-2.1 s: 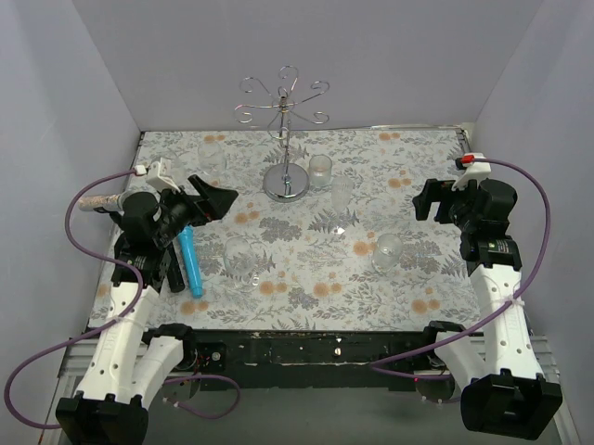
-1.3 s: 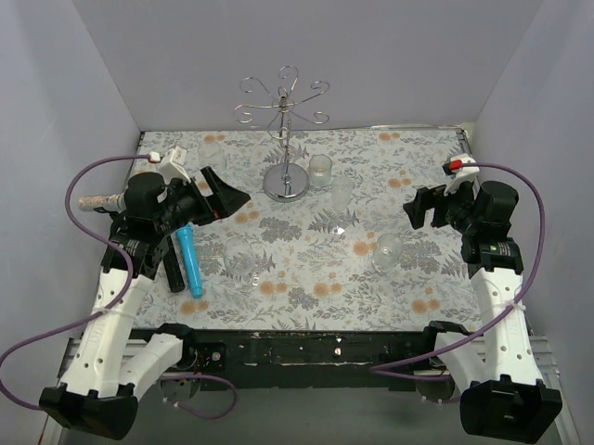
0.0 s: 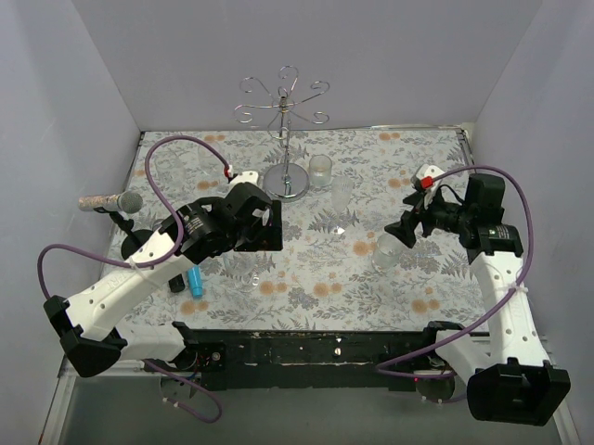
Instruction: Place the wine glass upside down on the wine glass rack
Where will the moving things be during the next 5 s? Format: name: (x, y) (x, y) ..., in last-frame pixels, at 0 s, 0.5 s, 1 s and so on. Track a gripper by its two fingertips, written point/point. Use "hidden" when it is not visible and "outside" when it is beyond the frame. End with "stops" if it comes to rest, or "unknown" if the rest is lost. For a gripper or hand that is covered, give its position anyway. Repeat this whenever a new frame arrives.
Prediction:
clear fluted wine glass: (341, 205) (341, 205) (341, 205) (341, 205) (344, 203) (344, 204) (347, 206) (349, 208) (352, 206) (353, 200) (353, 200)
robot's left gripper: (240, 239)/(278, 239) (245, 230)/(283, 230) (243, 228)/(281, 229) (240, 228)/(278, 229) (239, 228)/(277, 228) (239, 228)/(277, 229) (254, 228)/(289, 229) (282, 229)/(313, 229) (295, 233)/(324, 229) (306, 232)/(324, 222) (314, 231)/(321, 226)
robot's right gripper: (384, 227)/(401, 201) (367, 216)/(377, 185) (361, 214)/(363, 180) (345, 212)/(343, 185) (340, 208)/(339, 198) (340, 205)/(340, 204) (347, 202)/(347, 201) (352, 207)/(352, 206) (363, 203)/(363, 202) (369, 195)/(369, 194) (369, 196)/(369, 195)

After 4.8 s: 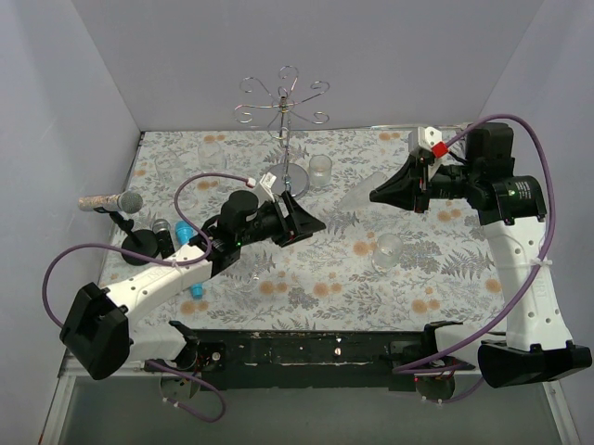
clear fluted wine glass: (353, 200) (353, 200) (339, 197) (322, 194) (295, 191) (273, 185) (262, 180) (261, 176) (263, 169) (268, 159) (272, 151)
robot's left gripper: (312, 233)/(324, 225) (317, 227)/(319, 225) (306, 225)/(307, 225) (279, 209)/(281, 209) (244, 200)/(246, 200) (213, 189)/(215, 189) (193, 182)/(194, 182) (195, 157)/(196, 158) (222, 123)/(223, 124) (238, 113)/(239, 114) (243, 109)/(244, 110)
robot's right gripper: (369, 195)/(369, 194) (369, 195)/(369, 194) (369, 210)/(371, 185) (381, 211)/(387, 178) (387, 212)/(395, 182) (380, 223)/(388, 197) (377, 226)/(386, 204) (378, 231)/(386, 209) (378, 235)/(384, 213) stops

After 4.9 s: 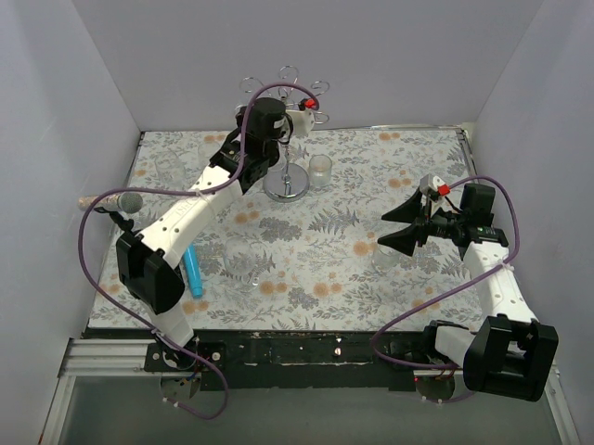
clear fluted wine glass: (272, 151) (271, 149) (268, 148) (266, 151) (268, 155) (268, 157) (268, 161) (269, 170) (270, 178) (268, 189) (264, 191)
robot's left gripper: (242, 109)/(242, 110) (244, 104)/(244, 105) (237, 101)/(237, 103) (237, 110)/(237, 111) (237, 113)/(237, 115) (239, 115)/(240, 117) (239, 112)/(242, 118) (244, 114)/(247, 122) (245, 114)/(249, 123) (246, 115)/(251, 124) (246, 112)/(260, 128)

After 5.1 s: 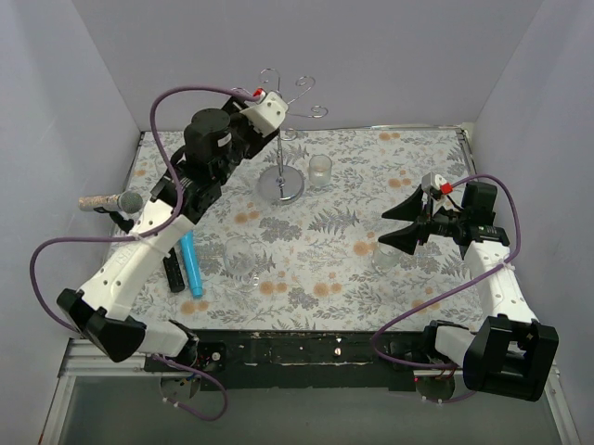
clear fluted wine glass: (260, 193) (246, 204) (254, 200) (258, 199) (258, 199) (259, 201) (260, 201) (260, 201) (261, 201) (270, 204) (282, 206)
robot's left gripper: (240, 108)/(258, 124) (207, 145)/(245, 157) (219, 197)/(254, 198) (213, 215)/(246, 211) (209, 223)/(241, 218) (205, 225)/(237, 219) (204, 225)/(236, 220) (203, 226)/(236, 221) (207, 227)/(237, 222) (212, 226)/(242, 222) (220, 221)/(252, 215)
robot's right gripper: (378, 237)/(382, 214) (376, 241)/(381, 218) (343, 262)/(343, 236) (303, 241)/(303, 216) (282, 223)/(283, 200) (275, 221)/(276, 201) (271, 216)/(273, 200) (275, 207)/(275, 207) (277, 194)/(277, 194) (295, 206)/(295, 206) (320, 205)/(320, 205)

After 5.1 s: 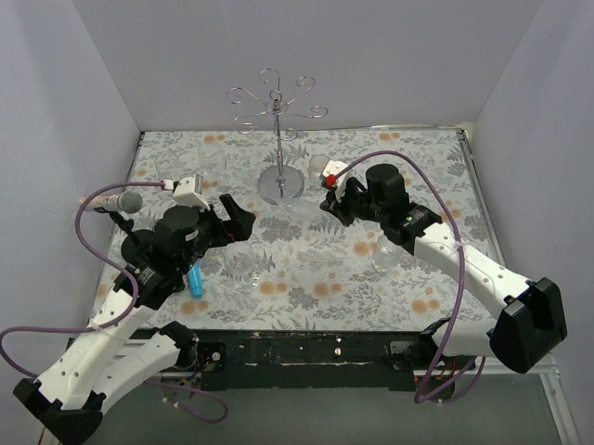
clear fluted wine glass: (284, 206) (287, 211) (287, 213) (288, 214) (287, 214) (278, 211) (265, 202) (253, 192) (247, 184) (262, 182) (274, 174)
robot's left gripper: (221, 220)/(253, 214) (220, 202)/(245, 195) (233, 203)/(249, 199) (238, 206)/(248, 204) (246, 206)/(247, 206) (238, 204)/(239, 204) (219, 191)/(220, 191) (207, 180)/(209, 180) (201, 154)/(203, 154) (246, 152)/(247, 153) (256, 130)/(257, 131)
robot's right gripper: (321, 205)/(321, 205) (323, 211)/(323, 211) (324, 214)/(324, 214) (323, 214)/(323, 214) (324, 214)/(324, 214) (321, 219)/(326, 208) (343, 218)/(349, 197) (372, 223)/(381, 205) (376, 227)/(384, 210) stops

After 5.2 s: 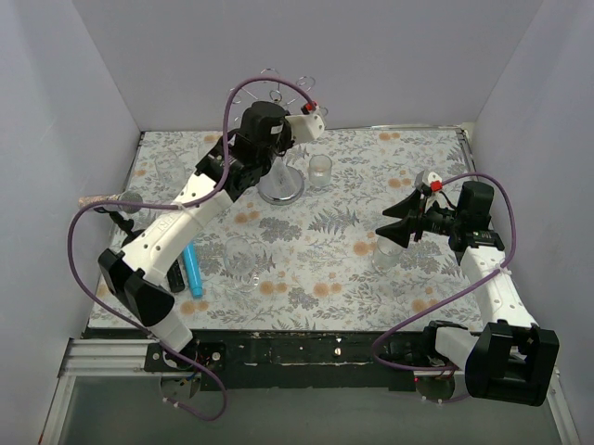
clear fluted wine glass: (278, 170) (275, 164) (272, 159) (270, 159) (269, 161) (268, 164) (266, 167) (269, 169) (260, 168) (253, 171) (249, 174)
robot's left gripper: (262, 125)/(263, 127) (261, 119)/(262, 120) (252, 114)/(252, 115) (247, 117)/(248, 118) (244, 118)/(245, 119) (240, 120)/(241, 121) (243, 121)/(243, 122) (253, 125)/(255, 128) (258, 126)/(264, 134) (251, 117)/(282, 143) (232, 156)/(270, 172)

